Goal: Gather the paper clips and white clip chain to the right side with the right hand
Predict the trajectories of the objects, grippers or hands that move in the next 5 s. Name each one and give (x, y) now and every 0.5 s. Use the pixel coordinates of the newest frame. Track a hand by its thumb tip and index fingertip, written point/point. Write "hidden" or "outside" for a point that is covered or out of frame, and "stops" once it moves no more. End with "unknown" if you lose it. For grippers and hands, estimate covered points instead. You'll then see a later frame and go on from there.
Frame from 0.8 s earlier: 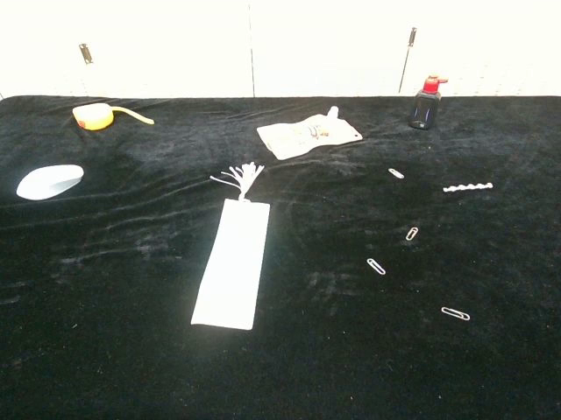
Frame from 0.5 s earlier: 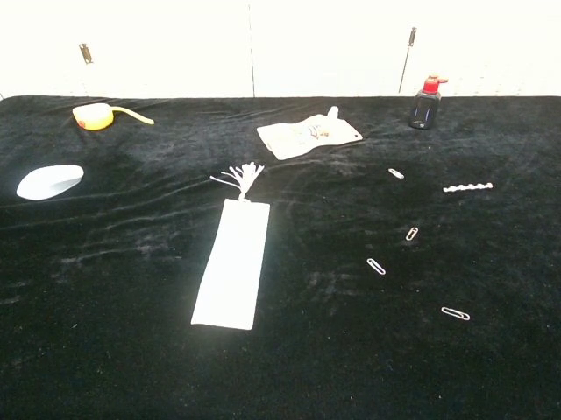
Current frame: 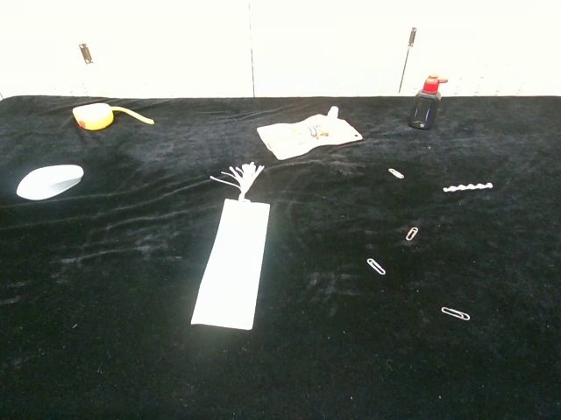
white beaded clip chain: (468, 187) (468, 187) (468, 187) (468, 187) (468, 187) (468, 187) (469, 187) (468, 184) (467, 180) (459, 176) (441, 165)
right robot hand: outside (559, 153)/(535, 122) (512, 168)/(496, 144) (470, 183)/(462, 166) (457, 193)/(449, 179) (451, 196)/(444, 185) (450, 194)/(447, 185) (450, 187)/(448, 178) (450, 178)/(449, 169) (446, 172)/(445, 164) (431, 160)/(431, 152)

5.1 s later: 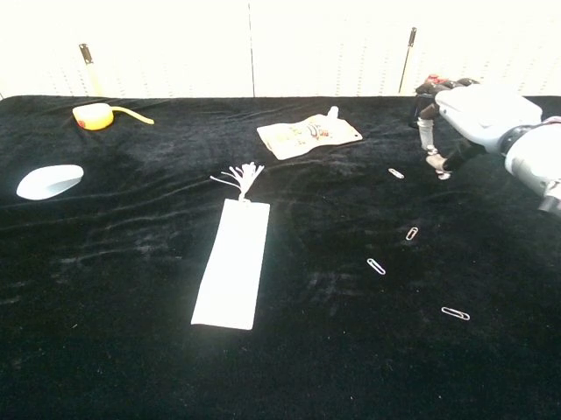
white beaded clip chain: (437, 163) (409, 164) (391, 163) (399, 160) (415, 190) (407, 209) (407, 213) (443, 193) hidden hidden (536, 228)
white paper clip: (396, 173) (395, 173) (393, 172) (399, 171) (411, 199) (401, 218) (400, 222) (431, 200) hidden hidden (559, 234)
pinkish paper clip: (412, 234) (412, 234) (412, 234) (412, 234) (412, 234) (412, 234) (413, 231) (444, 208) hidden hidden hidden
right robot hand: (428, 157)/(428, 149) (399, 158)/(399, 149) (381, 158)/(381, 149) (389, 156)/(389, 147) (408, 187)/(406, 176) (400, 205)/(399, 194) (401, 210)/(399, 200) (440, 187)/(439, 177) outside outside (559, 150)/(553, 121)

